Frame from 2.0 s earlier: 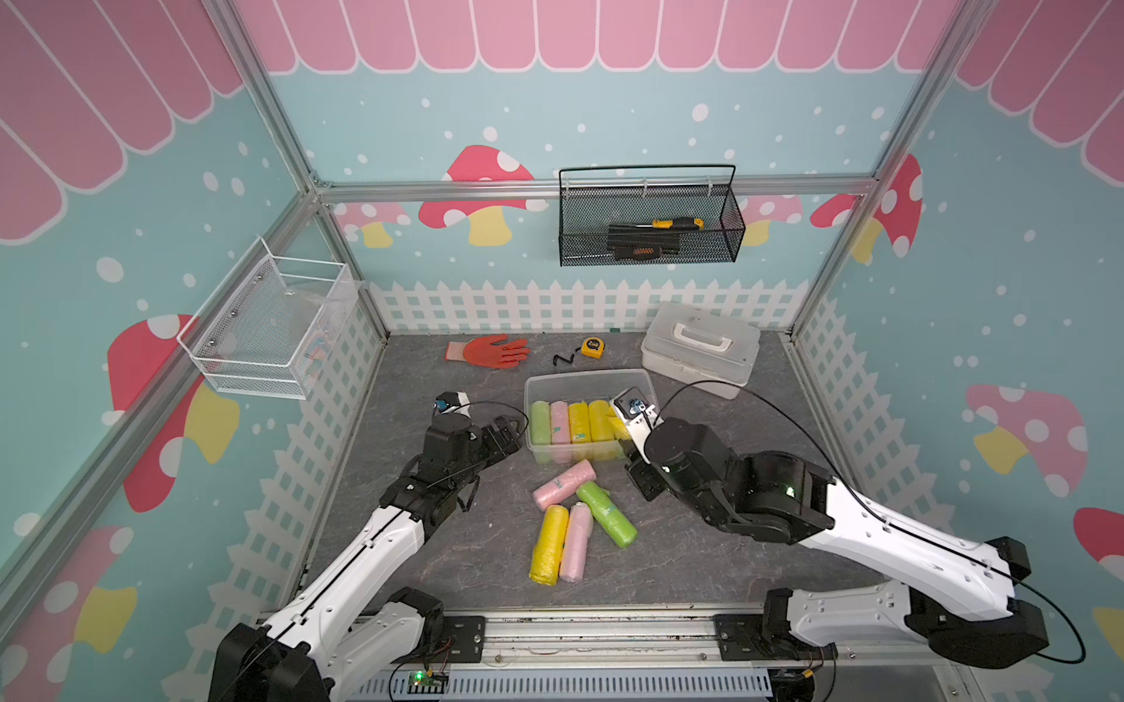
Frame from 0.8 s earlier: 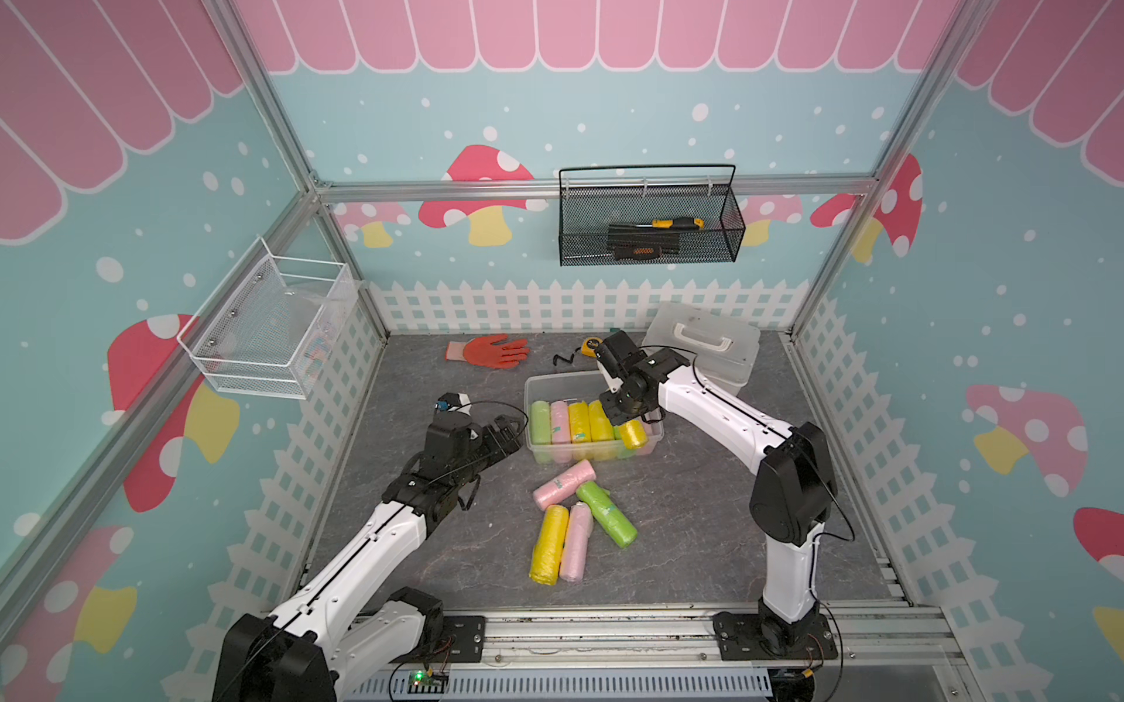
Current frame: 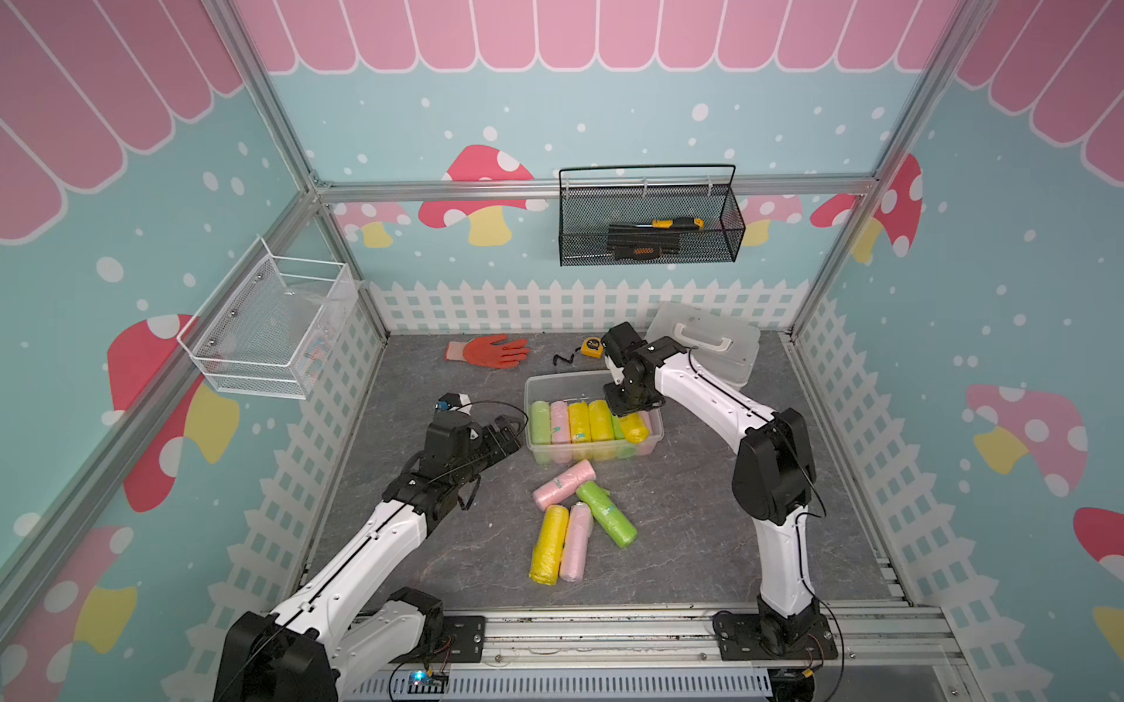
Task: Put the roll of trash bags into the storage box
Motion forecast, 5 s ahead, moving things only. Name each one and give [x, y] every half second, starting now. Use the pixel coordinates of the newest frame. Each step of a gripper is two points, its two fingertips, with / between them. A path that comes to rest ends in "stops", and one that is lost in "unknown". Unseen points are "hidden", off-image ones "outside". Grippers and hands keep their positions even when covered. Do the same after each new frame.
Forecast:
robot's left gripper: [489, 442]/[522, 423] [487, 441]/[520, 421] [486, 441]/[520, 421] [482, 440]/[515, 419] [470, 439]/[502, 415] [475, 444]/[507, 419] [477, 450]/[509, 428] [494, 501]/[531, 494] [516, 531]/[552, 533] [526, 538]/[561, 544] [547, 542]/[572, 550]
robot's right gripper: [618, 409]/[630, 405] [625, 405]/[636, 402] [622, 411]/[643, 407] [630, 394]/[663, 388] [675, 414]/[712, 410] [692, 450]/[735, 446] [682, 440]/[726, 437] [692, 437]/[737, 436] stops

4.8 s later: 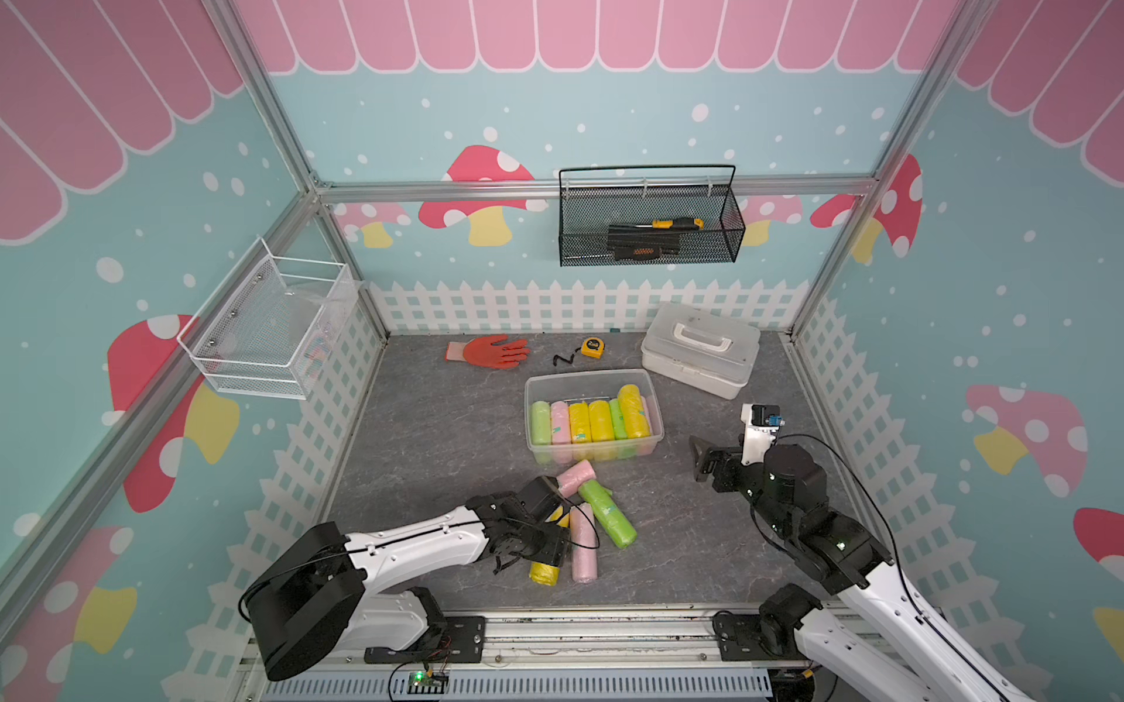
yellow trash bag roll: [550, 544] [552, 525] [554, 505] [557, 486] [578, 429] [562, 415] [555, 419] stops
robot's left gripper: [538, 544]/[569, 552] [550, 542]/[566, 548] [544, 532]/[559, 537] [555, 486]/[570, 487] [580, 419]/[597, 418] [563, 413]/[579, 412] [554, 417]/[569, 416] [545, 425]/[559, 424] [545, 425]/[559, 424] [541, 420]/[566, 421] [523, 410]/[556, 407]
robot's right gripper: [691, 438]/[737, 437] [691, 439]/[737, 438] [691, 440]/[737, 439] [689, 440]/[735, 439] [689, 439]/[735, 438] [686, 439]/[732, 439] [682, 439]/[728, 438] [680, 439]/[725, 438] [675, 439]/[720, 437] stops

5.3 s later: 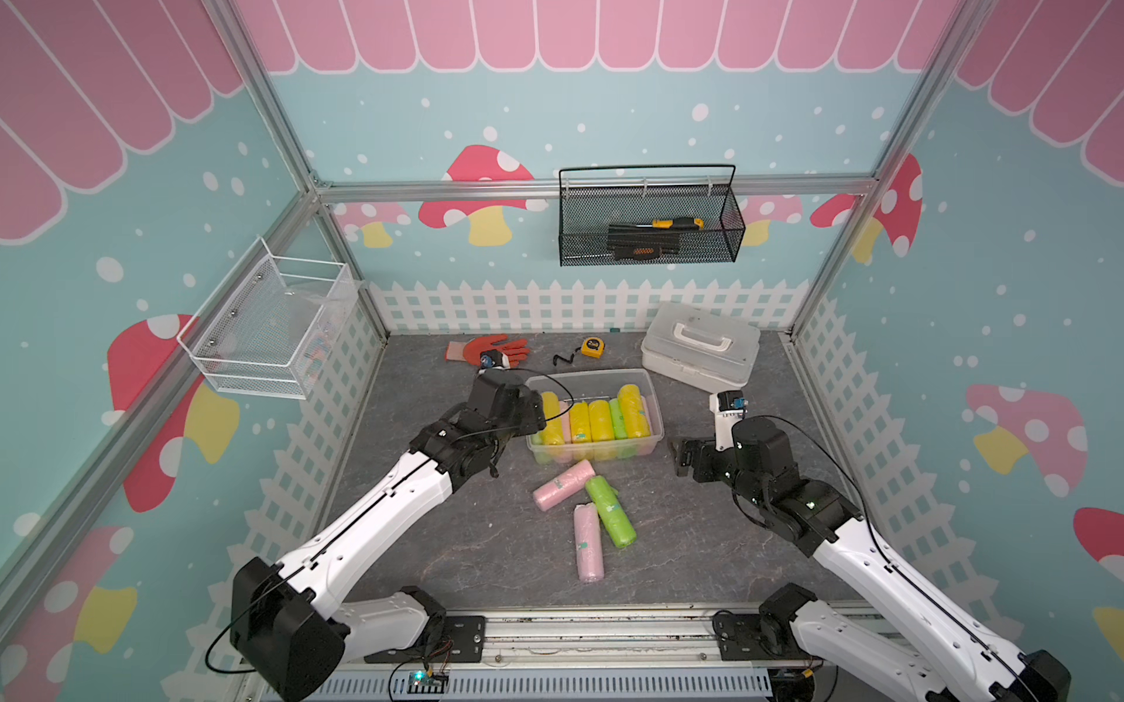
green trash bag roll: [611, 511] [611, 511] [611, 511] [611, 511] [611, 511] [609, 513] [608, 513] [611, 508] [632, 492] [652, 477] [623, 419]
robot's left gripper: [505, 406]/[541, 400] [489, 414]/[525, 406] [483, 419]/[524, 411] stops
robot's right gripper: [669, 440]/[713, 437] [667, 441]/[710, 436] [639, 454]/[679, 440] [603, 497]/[640, 469] [602, 514]/[636, 484] [597, 523]/[626, 497] [596, 523]/[616, 505] [600, 517]/[613, 505] [618, 496]/[631, 484] [644, 478]/[660, 468] [609, 421]/[625, 414]

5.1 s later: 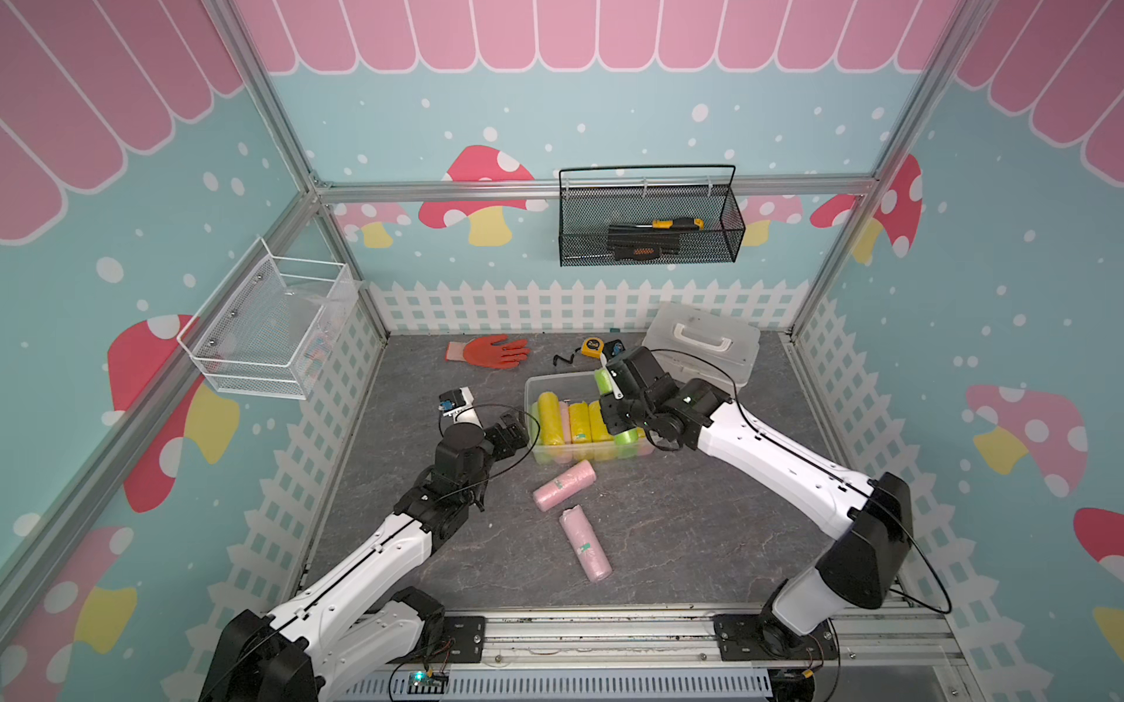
robot's left gripper: [483, 422]/[522, 408] [483, 421]/[522, 407] [484, 422]/[522, 408] [484, 423]/[522, 408] [478, 426]/[509, 403] [490, 436]/[517, 412] [476, 424]/[507, 401] [470, 434]/[499, 409] [470, 455]/[497, 419] [519, 499]/[560, 475] [535, 527]/[581, 524]
robot's right gripper: [605, 407]/[621, 401] [604, 406]/[619, 401] [600, 412]/[615, 407] [599, 420]/[618, 414] [599, 422]/[628, 413] [610, 409]/[641, 400] [646, 404]/[683, 395] [653, 439]/[691, 431] [652, 432]/[691, 425] [639, 455]/[672, 447] [664, 520]/[691, 495]

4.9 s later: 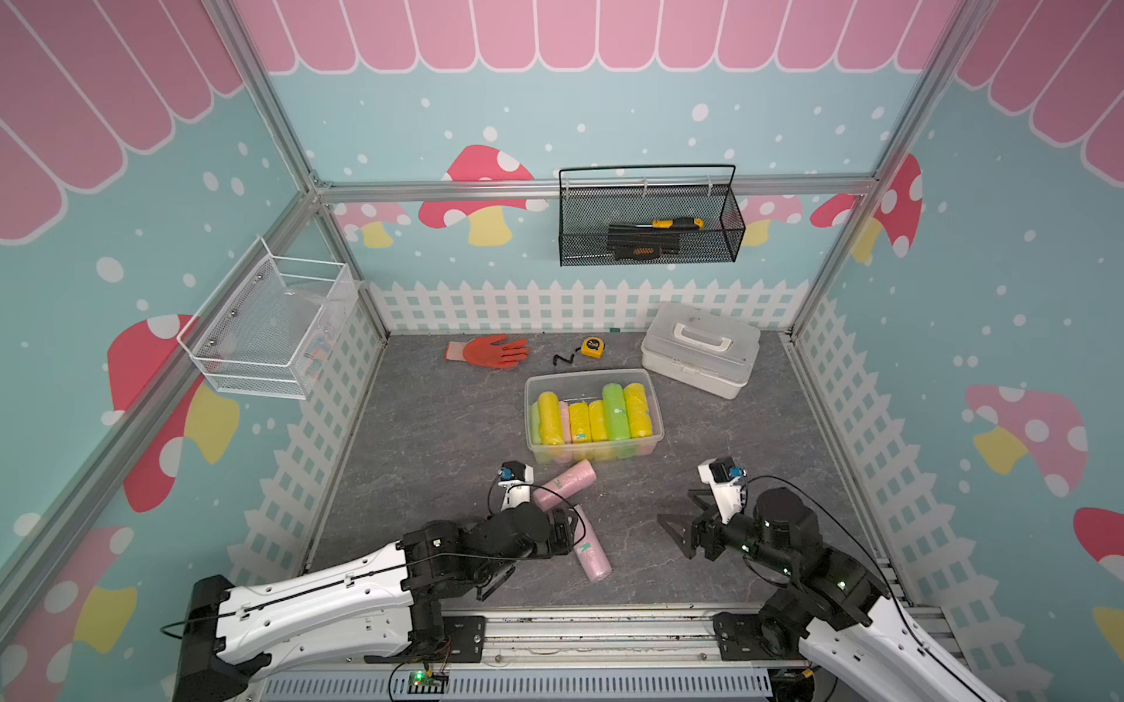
pink trash bag roll: [585, 544] [585, 544] [585, 544] [585, 544] [585, 544] [583, 544] [568, 543] [582, 500] [582, 434] [583, 414] [580, 416]
robot's left gripper: [530, 521]/[576, 518] [527, 536]/[568, 525] [552, 541]/[596, 526] [556, 552]/[599, 537] [561, 552]/[598, 539] [576, 546]/[592, 540] [554, 545]/[570, 540] [580, 499]/[599, 498] [572, 429]/[589, 428] [577, 409]/[594, 408] [572, 412]/[588, 412]
robot's right gripper: [658, 517]/[687, 495] [667, 525]/[698, 504] [669, 526]/[701, 508] stops

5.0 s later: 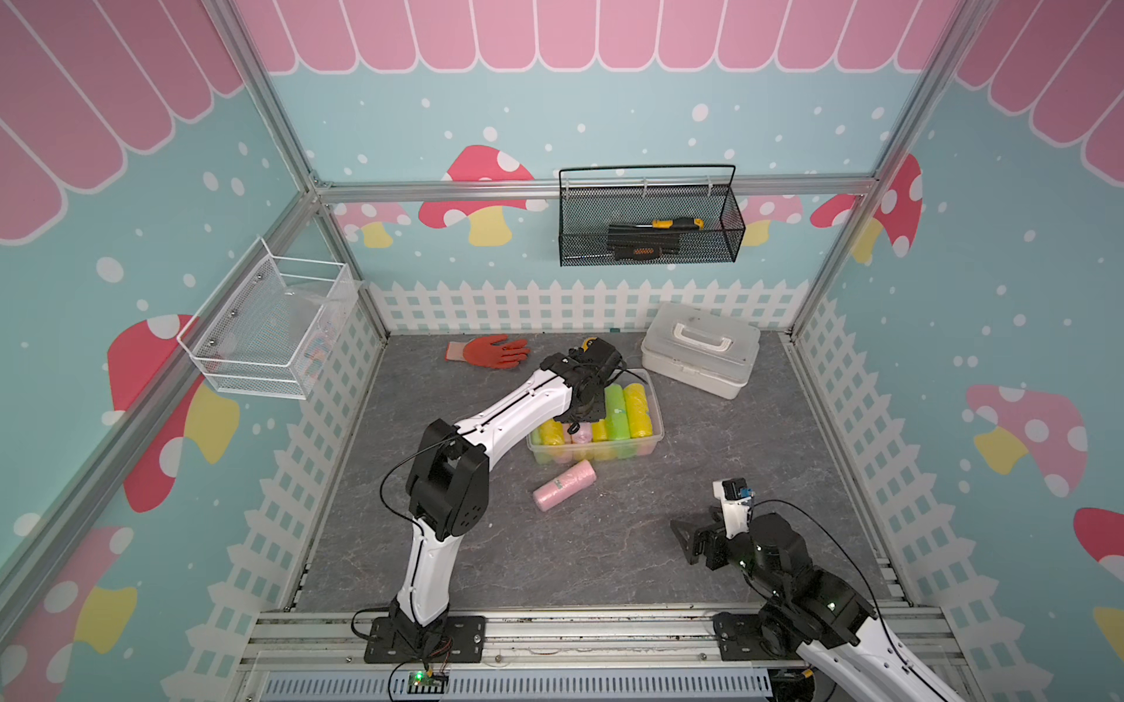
robot's left gripper: [572, 412]/[588, 412] [564, 419]/[582, 418] [553, 416]/[588, 413] [516, 455]/[554, 445] [460, 485]/[494, 471] [451, 490]/[489, 478] [433, 502]/[470, 488] stops
robot's right gripper: [672, 523]/[708, 512] [672, 523]/[708, 511] [672, 523]/[707, 511] [683, 515]/[720, 514] [672, 527]/[704, 514] [625, 511]/[663, 503] [585, 507]/[630, 507] [559, 500]/[603, 504] [552, 491]/[596, 503] [543, 479]/[584, 493] [551, 481]/[577, 487]

